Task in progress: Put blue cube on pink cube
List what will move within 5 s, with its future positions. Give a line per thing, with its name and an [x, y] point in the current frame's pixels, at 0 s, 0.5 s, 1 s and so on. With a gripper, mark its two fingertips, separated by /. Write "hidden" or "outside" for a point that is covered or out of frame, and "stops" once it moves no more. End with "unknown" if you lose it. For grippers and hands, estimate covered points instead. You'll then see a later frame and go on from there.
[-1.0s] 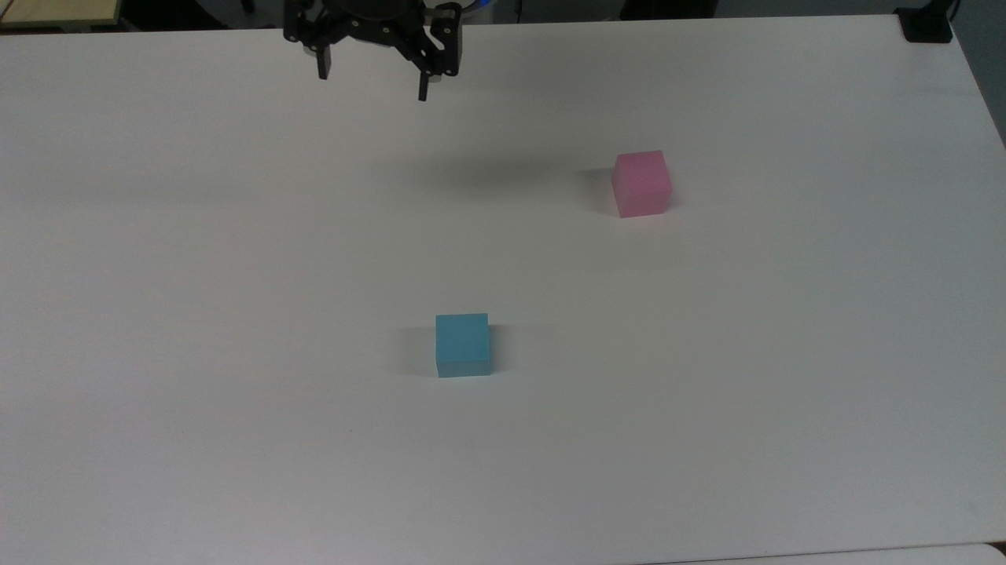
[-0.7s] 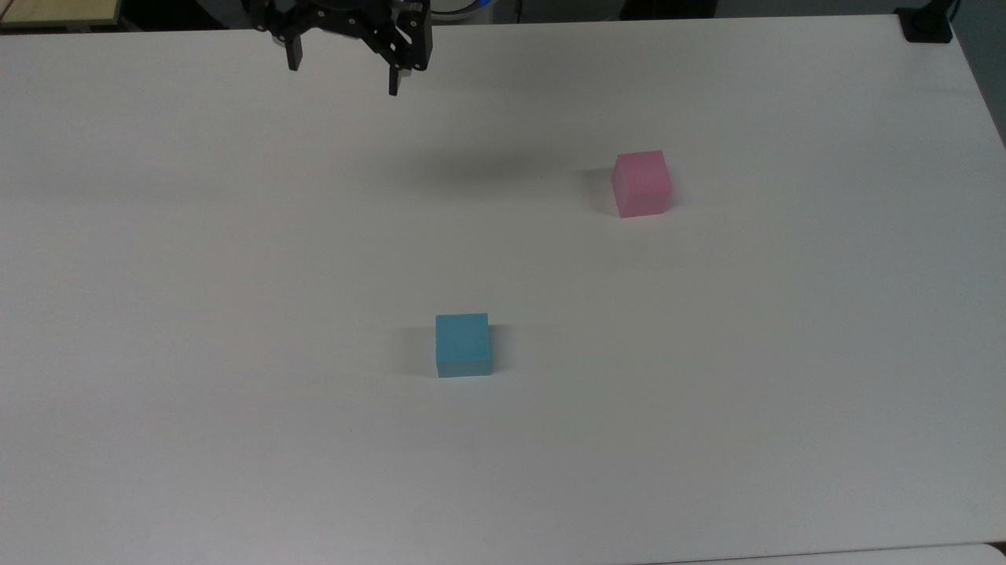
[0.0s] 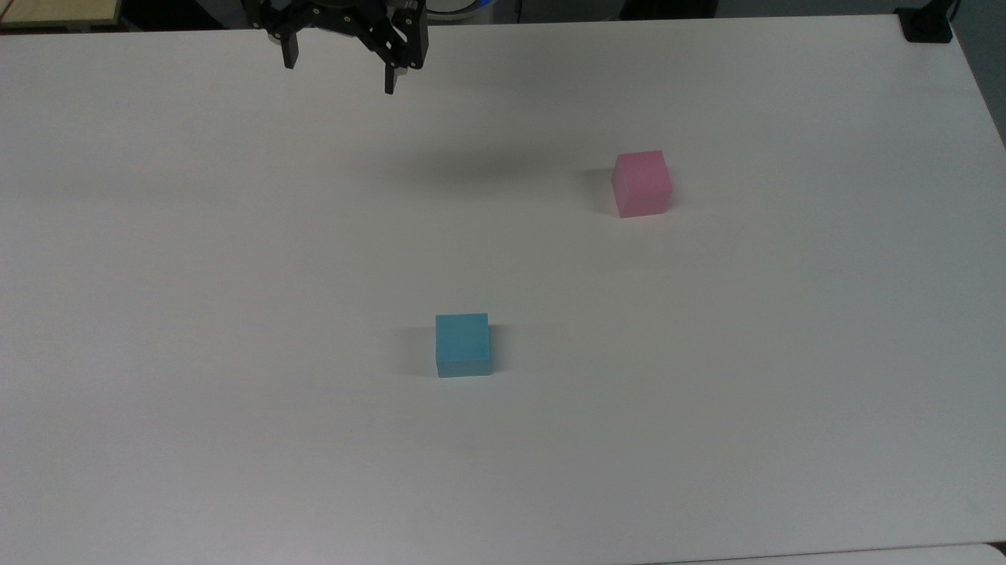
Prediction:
blue cube: [464, 345] [464, 345] [464, 345] [464, 345] [464, 345] [464, 345] [464, 345] [464, 345] [464, 345] [459, 345] [448, 330]
gripper: [297, 63]/[386, 86] [298, 63]/[388, 86] [298, 63]/[388, 86] [308, 74]/[397, 94] [342, 148]/[429, 155] [330, 154]/[417, 162] [351, 174]/[441, 180] [437, 302]/[516, 306] [426, 340]/[498, 343] [434, 352]/[487, 354] [424, 341]/[477, 346]

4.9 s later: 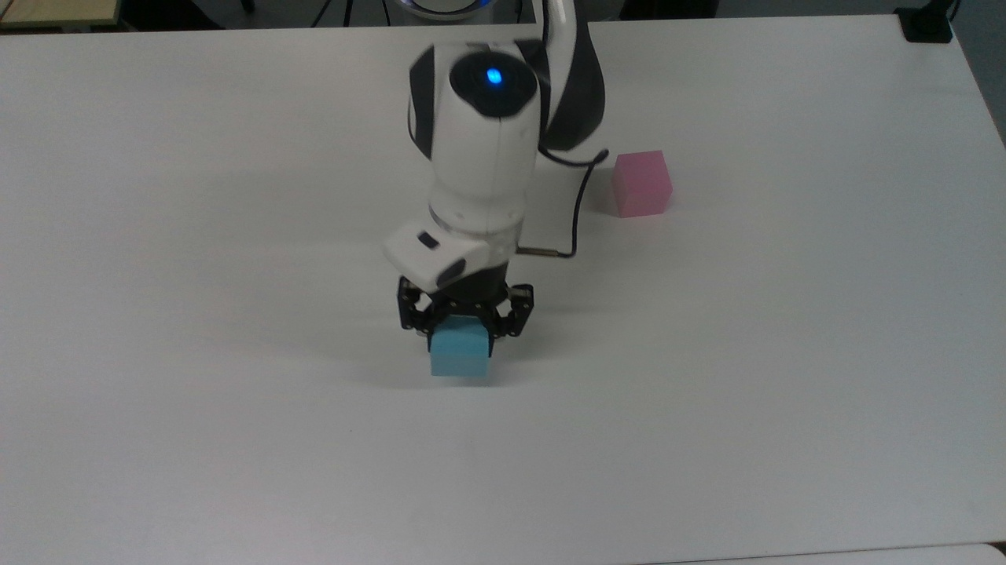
blue cube: [459, 344] [386, 242] [420, 186] [562, 119] [627, 119] [632, 132] [646, 152] stops
gripper: [434, 348]/[485, 352] [350, 245]/[411, 256] [394, 189]/[452, 196] [533, 126]/[587, 125] [601, 127]/[649, 123] [607, 138]/[653, 135] [621, 160]/[665, 159] [625, 160]/[679, 161] [618, 156]/[685, 158] [510, 117]/[590, 130] [338, 73]/[425, 82]

